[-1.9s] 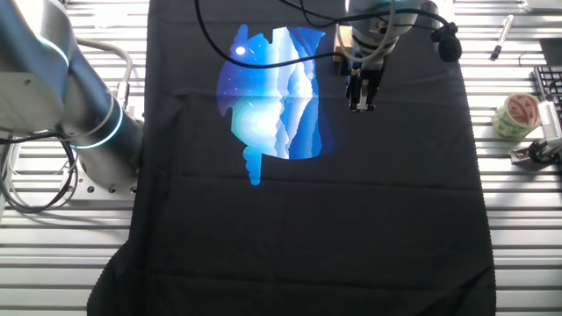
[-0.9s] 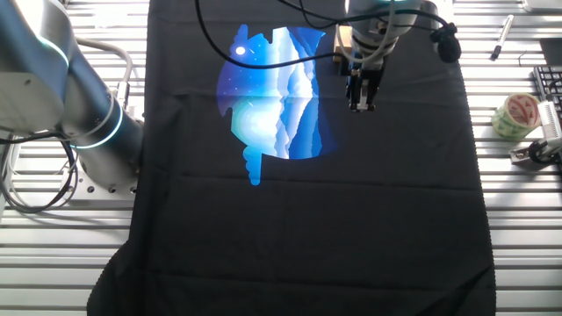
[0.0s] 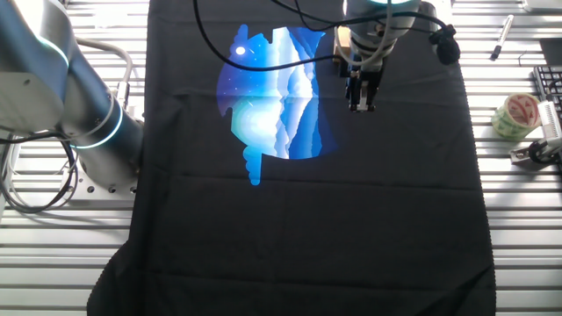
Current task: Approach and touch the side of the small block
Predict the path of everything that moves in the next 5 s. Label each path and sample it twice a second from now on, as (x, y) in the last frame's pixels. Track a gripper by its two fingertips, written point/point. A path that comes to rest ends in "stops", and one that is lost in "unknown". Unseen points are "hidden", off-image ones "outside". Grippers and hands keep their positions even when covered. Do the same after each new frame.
gripper: (356, 111)/(356, 111) (356, 110)/(356, 110) (356, 110)/(356, 110) (356, 110)/(356, 110) (355, 111)/(355, 111) (356, 110)/(356, 110) (355, 110)/(355, 110) (355, 110)/(355, 110) (359, 102)/(359, 102) (356, 91)/(356, 91) (353, 83)/(353, 83)

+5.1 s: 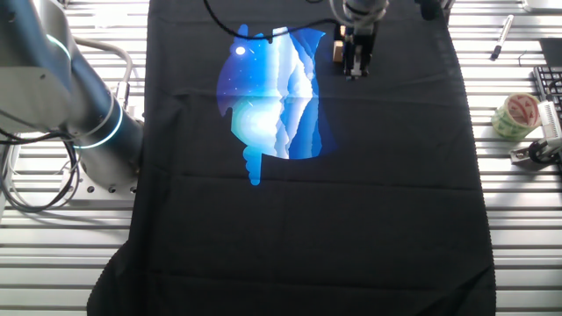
gripper: (352, 81)/(352, 81) (352, 73)/(352, 73) (351, 70)/(351, 70) (350, 70)/(350, 70) (349, 69)/(349, 69) (348, 69)/(348, 69) (346, 68)/(346, 68) (345, 68)/(345, 68) (345, 68)/(345, 68) (348, 64)/(348, 64) (349, 65)/(349, 65)

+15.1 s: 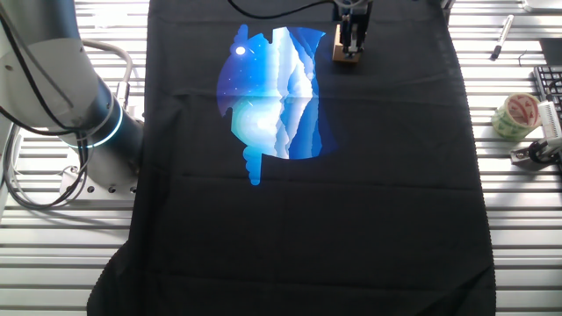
gripper: (349, 58)/(349, 58) (349, 55)/(349, 62) (349, 48)/(350, 62) (349, 42)/(349, 61) (348, 31)/(347, 62) (346, 25)/(345, 59) (342, 26)/(341, 58) stops

